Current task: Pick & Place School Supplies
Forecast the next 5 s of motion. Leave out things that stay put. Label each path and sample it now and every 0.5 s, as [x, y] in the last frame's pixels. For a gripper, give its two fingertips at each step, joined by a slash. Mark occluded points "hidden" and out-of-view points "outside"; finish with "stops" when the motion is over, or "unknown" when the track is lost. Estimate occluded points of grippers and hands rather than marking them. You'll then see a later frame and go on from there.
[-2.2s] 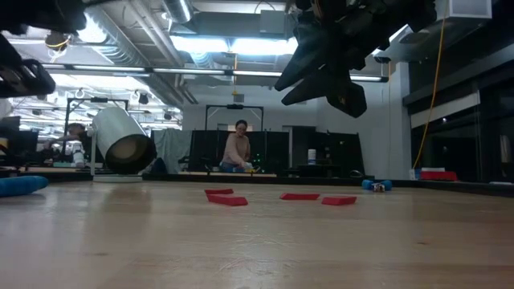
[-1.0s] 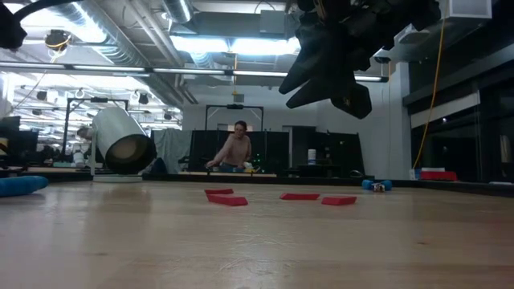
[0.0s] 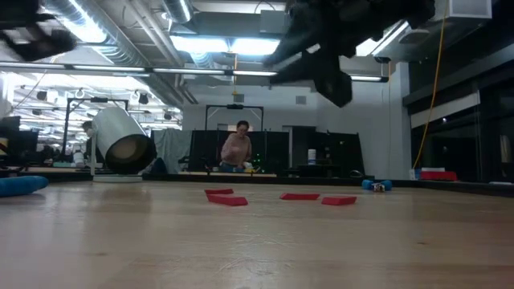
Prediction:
red eraser: [219, 191] [219, 191] [219, 191] [219, 191] [219, 191] [219, 191] [219, 191] [219, 191] [219, 180] [218, 178] [217, 184]
robot's left gripper: outside [161, 110]/[161, 105] [209, 126]/[211, 122] [213, 173]/[222, 165] [219, 179]/[230, 172] [214, 190]/[226, 184] [210, 195]/[221, 190] [215, 195]/[223, 194] [214, 183]/[215, 183] [214, 158]/[214, 158] [220, 142]/[222, 140]
robot's right gripper: [266, 68]/[271, 83] [300, 102]/[305, 111] [368, 154]/[370, 160] [366, 94]/[371, 104] [373, 75]/[378, 86] [375, 76]/[380, 85] [374, 75]/[379, 85] [373, 76]/[379, 85] [375, 74]/[380, 84] [376, 69]/[382, 79] [374, 67]/[379, 77]

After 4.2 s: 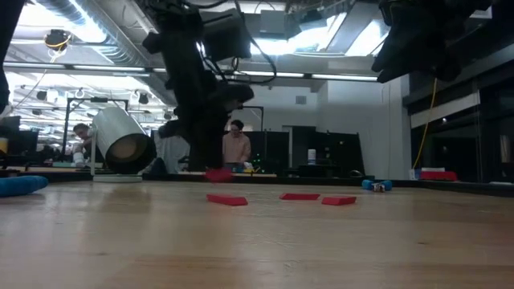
red eraser: [219, 175] [218, 180] [216, 186] [214, 191] [214, 191] [203, 189] [198, 189] [187, 188] stops
robot's left gripper: [217, 168]/[217, 168] [203, 143]/[203, 143] [225, 160]/[231, 156] [216, 174]/[227, 166] [208, 192]/[218, 187] [199, 194]/[208, 194] [191, 196]/[197, 196] [189, 174]/[190, 174] [189, 173]/[191, 171] [186, 178]/[194, 172] [184, 188]/[192, 184]
robot's right gripper: [376, 71]/[381, 82] [377, 67]/[383, 78] [372, 64]/[378, 75] stops

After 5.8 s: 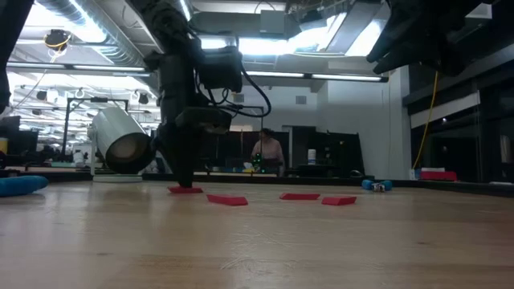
red eraser: [186, 189] [182, 192] [181, 190] [179, 188] [175, 185] [53, 47] hidden hidden hidden hidden hidden
robot's left gripper: [182, 194]/[182, 194] [187, 179]/[190, 176] [186, 182]/[190, 178] [175, 190]/[178, 188] [176, 194]/[176, 193] [81, 49]/[80, 47] outside outside [139, 77]/[118, 69] [179, 151]/[156, 150] [217, 161]/[194, 163]
robot's right gripper: [370, 62]/[376, 73] [373, 60]/[379, 71] [374, 62]/[380, 73] [374, 63]/[381, 74] [374, 63]/[381, 74] [374, 62]/[381, 72] [371, 59]/[378, 69] [367, 52]/[374, 64] [360, 43]/[366, 55] [358, 22]/[365, 36] [361, 6]/[367, 20]

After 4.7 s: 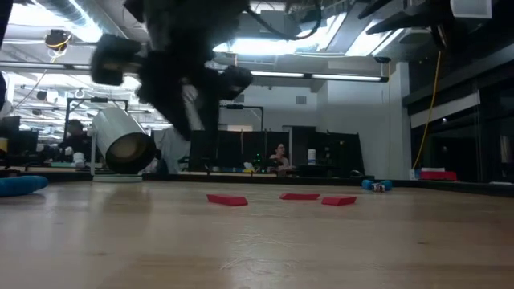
robot's left gripper: [207, 141]/[185, 141] [224, 171]/[201, 173] [231, 183]/[209, 187] [230, 194]/[210, 198] [237, 201]/[219, 204] [228, 200]/[226, 200] [229, 197]/[228, 197] [225, 196]/[218, 195] [228, 173]/[211, 172] [232, 182]/[215, 182] [230, 195]/[214, 196]
robot's right gripper: [360, 19]/[366, 33] [361, 3]/[368, 18] stops

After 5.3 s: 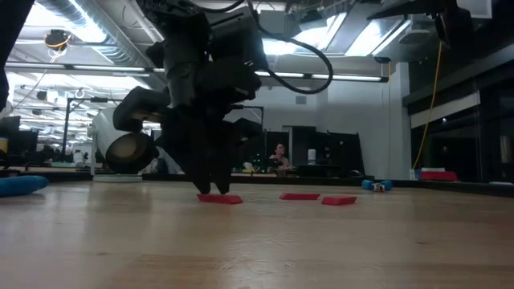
red eraser: [220, 199] [220, 199] [224, 195] [224, 192] [189, 145] hidden hidden hidden hidden hidden hidden
robot's left gripper: [223, 191]/[207, 191] [222, 194]/[206, 194] [225, 197]/[210, 197] [225, 202]/[212, 202] [187, 158]/[185, 157] outside outside [76, 101]/[30, 88] [171, 29]/[170, 16] [171, 20]/[176, 10] [177, 19]/[184, 11]
robot's right gripper: [362, 4]/[368, 19] [362, 4]/[368, 19] [362, 4]/[368, 19] [362, 4]/[368, 19] [362, 4]/[368, 19] [363, 7]/[369, 21] [363, 7]/[369, 22] [363, 6]/[367, 24] [401, 84]/[395, 104] [349, 140]/[338, 144] [329, 179]/[322, 178]

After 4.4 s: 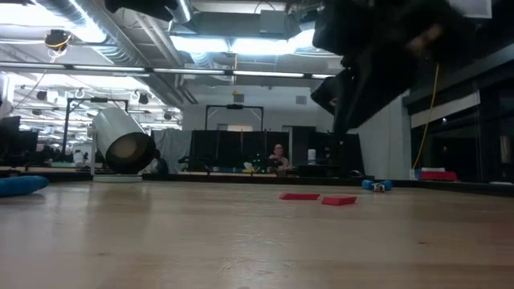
red eraser: [339, 201] [339, 201] [339, 200] [342, 199] [344, 198] [344, 200] [340, 200] [333, 198] [329, 193] [313, 175] [248, 100]
robot's right gripper: [352, 123]/[340, 131] [331, 175]/[324, 173] [331, 193]/[323, 191] [348, 200]/[338, 197] [365, 210]/[354, 206] [374, 213]/[362, 209] [360, 211]/[349, 207] [340, 211]/[331, 208] [335, 214]/[331, 212] [326, 185]/[322, 184] [264, 97]/[261, 98]

